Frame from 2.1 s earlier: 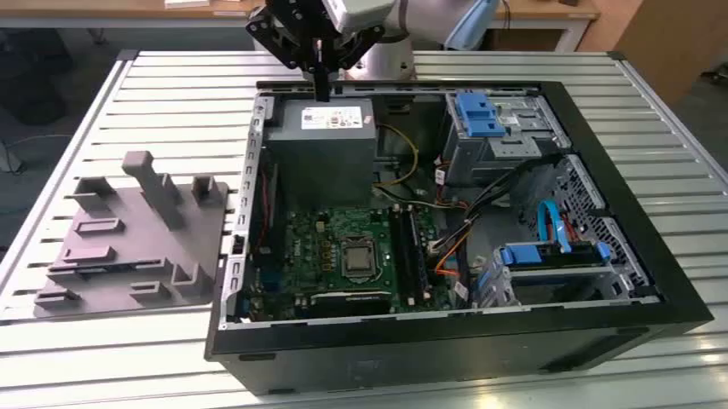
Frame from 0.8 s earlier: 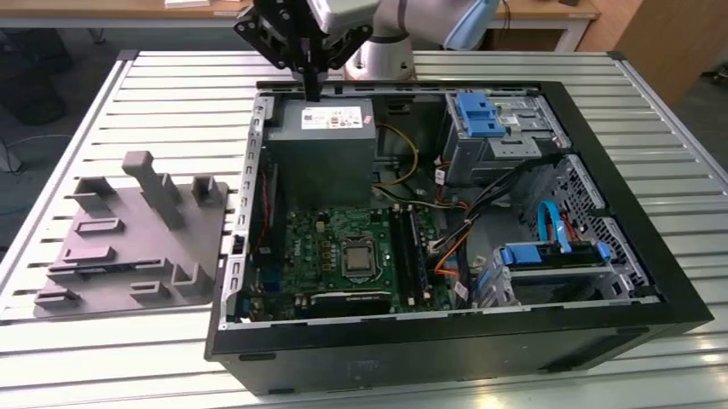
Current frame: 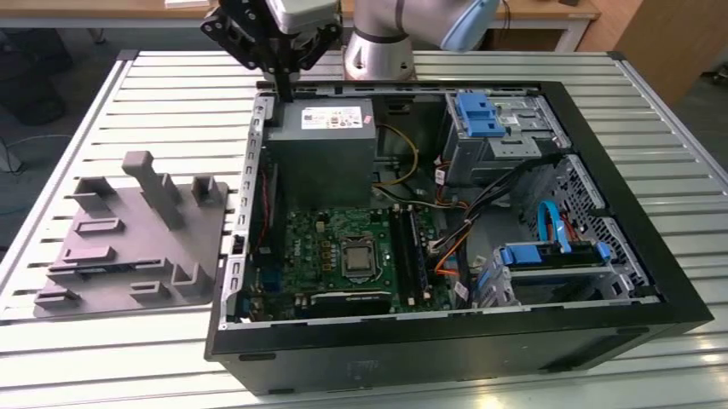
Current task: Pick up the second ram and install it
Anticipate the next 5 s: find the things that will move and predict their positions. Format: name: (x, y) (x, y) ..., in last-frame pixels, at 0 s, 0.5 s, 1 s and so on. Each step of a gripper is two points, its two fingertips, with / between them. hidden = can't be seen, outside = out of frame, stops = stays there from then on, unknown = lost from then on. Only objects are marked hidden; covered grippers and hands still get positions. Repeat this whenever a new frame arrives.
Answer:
gripper: (286, 100)/(286, 100) (273, 101)/(273, 101) (258, 102)/(258, 102) (248, 102)/(248, 102) (242, 102)/(242, 102) (234, 103)/(234, 103) (227, 103)/(226, 103) (220, 104)/(219, 104) (212, 104)/(212, 104) (204, 105)/(204, 105) (196, 105)/(196, 105)

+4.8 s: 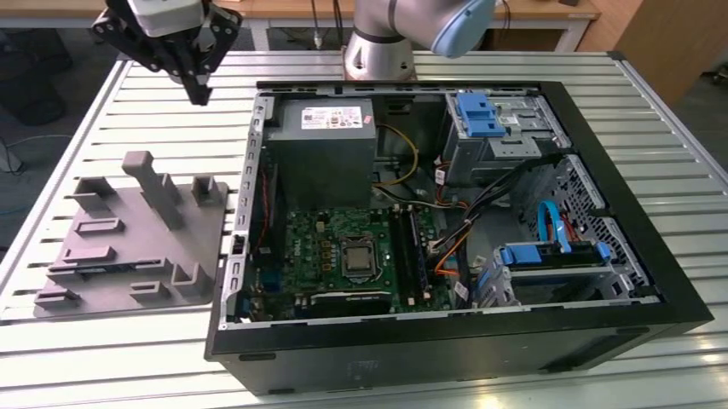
gripper: (199, 105)/(199, 105) (190, 105)/(190, 105) (182, 106)/(181, 106) (173, 106)/(173, 106) (166, 107)/(165, 107) (159, 107)/(159, 107) (154, 108)/(154, 108) (149, 108)/(149, 108) (143, 109)/(143, 109) (136, 109)/(135, 109) (129, 110)/(129, 110)

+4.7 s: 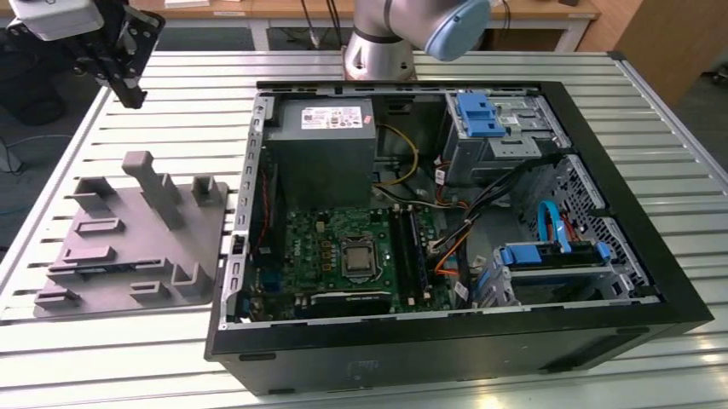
gripper: (133, 110)/(133, 110) (126, 110)/(126, 110) (118, 111)/(118, 111) (110, 112)/(110, 112) (104, 112)/(104, 112) (98, 113)/(98, 113) (92, 114)/(92, 114) (89, 115)/(89, 115) (85, 116)/(85, 116) (82, 117)/(82, 117) (79, 118)/(79, 118)

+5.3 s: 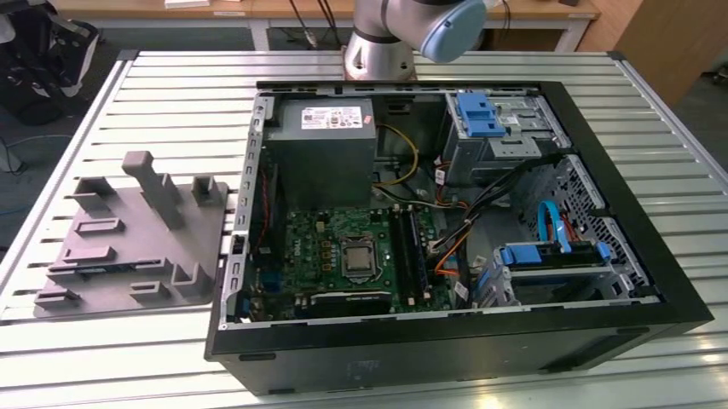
gripper: (77, 119)/(77, 119) (73, 122)/(73, 122) (74, 125)/(74, 125) (76, 130)/(76, 130) (76, 136)/(76, 136) (76, 142)/(76, 142) (77, 147)/(77, 147) (77, 152)/(77, 152) (77, 156)/(76, 156) (76, 160)/(76, 160) (76, 163)/(76, 163)

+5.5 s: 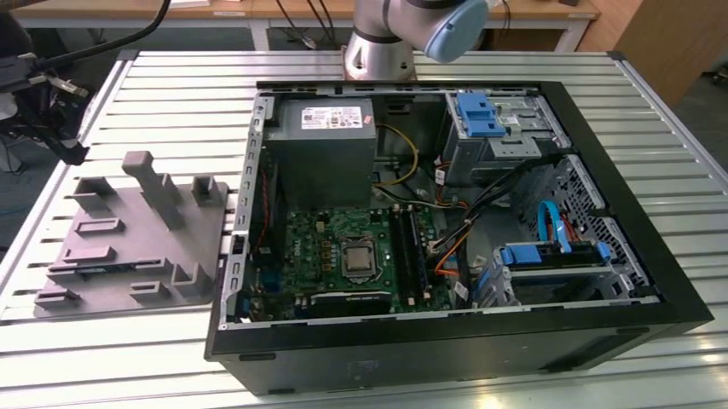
gripper: (77, 168)/(77, 168) (77, 172)/(77, 172) (77, 175)/(77, 175) (78, 179)/(77, 179) (78, 182)/(77, 182) (77, 186)/(77, 186) (77, 190)/(77, 190) (77, 193)/(77, 193) (76, 197)/(76, 197) (76, 201)/(76, 201) (76, 204)/(76, 204)

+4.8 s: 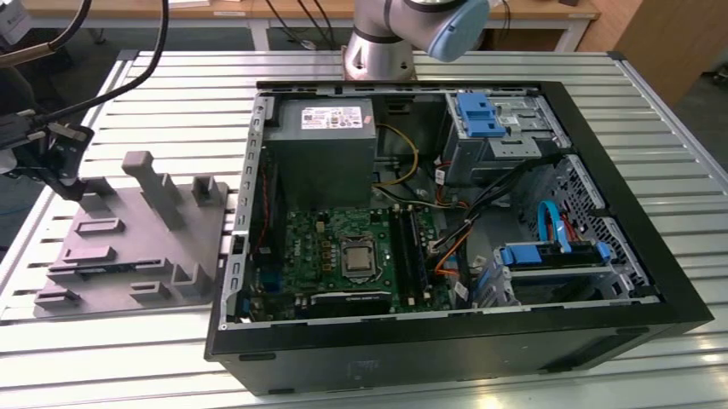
gripper: (76, 203)/(76, 203) (77, 206)/(77, 206) (78, 210)/(78, 210) (78, 214)/(78, 214) (79, 218)/(79, 218) (79, 222)/(79, 222) (80, 227)/(80, 227) (80, 231)/(80, 231) (81, 235)/(80, 235) (81, 239)/(81, 239) (81, 249)/(81, 249)

